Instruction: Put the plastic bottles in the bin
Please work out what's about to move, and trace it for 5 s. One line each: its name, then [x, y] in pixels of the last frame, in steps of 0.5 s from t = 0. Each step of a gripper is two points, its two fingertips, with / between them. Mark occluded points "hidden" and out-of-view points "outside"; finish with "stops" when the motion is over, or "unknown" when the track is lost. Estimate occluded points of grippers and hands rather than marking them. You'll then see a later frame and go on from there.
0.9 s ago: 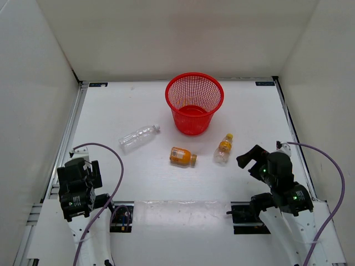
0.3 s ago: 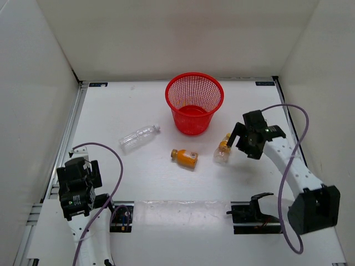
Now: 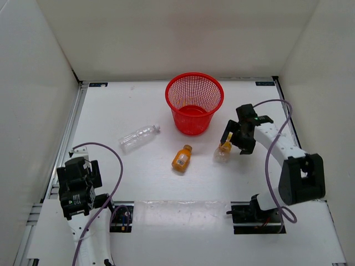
small clear bottle with yellow cap: [224, 149] [232, 140] [225, 95] [190, 100] hidden [187, 113] [191, 113] stops
robot's left gripper: [68, 184]/[91, 179] [68, 185]/[90, 179] [68, 184]/[91, 179] [67, 182]/[90, 178] [70, 182]/[92, 179] [71, 180]/[93, 179] stops
robot's right gripper: [222, 145]/[240, 153] [223, 150]/[234, 154] [230, 84]/[244, 88] [184, 98]/[203, 95] [174, 127]/[191, 112] [175, 151]/[195, 147] [167, 155]/[185, 150] [168, 159]/[185, 152] [170, 162]/[188, 156] [168, 154]/[187, 160] [171, 158]/[188, 166]

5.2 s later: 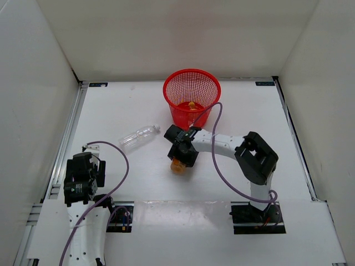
orange juice bottle: [179, 162] [173, 160] [162, 116] [188, 96] [185, 104] [184, 108] stops
large clear bottle with white cap: [139, 138] [139, 138] [139, 138] [139, 138] [139, 139] [134, 138] [139, 121] [171, 92] [187, 93] [192, 98] [192, 98]
robot's left gripper: [73, 178]/[95, 179] [72, 178]/[94, 179] [71, 170]/[91, 176] [100, 117]/[114, 130] [134, 130]/[143, 144] [135, 139]/[138, 142] [119, 96]/[128, 102] [174, 42]/[183, 50] [179, 79]/[191, 93] [143, 61]/[162, 73] [74, 170]/[94, 176]
robot's right gripper: [173, 159]/[186, 165] [164, 161]/[178, 160] [157, 85]/[173, 81] [179, 87]/[198, 85] [197, 80]/[219, 79] [211, 81]/[234, 82] [222, 85]/[245, 88] [234, 102]/[256, 108] [242, 107]/[263, 115] [239, 114]/[260, 120] [227, 136]/[247, 142]

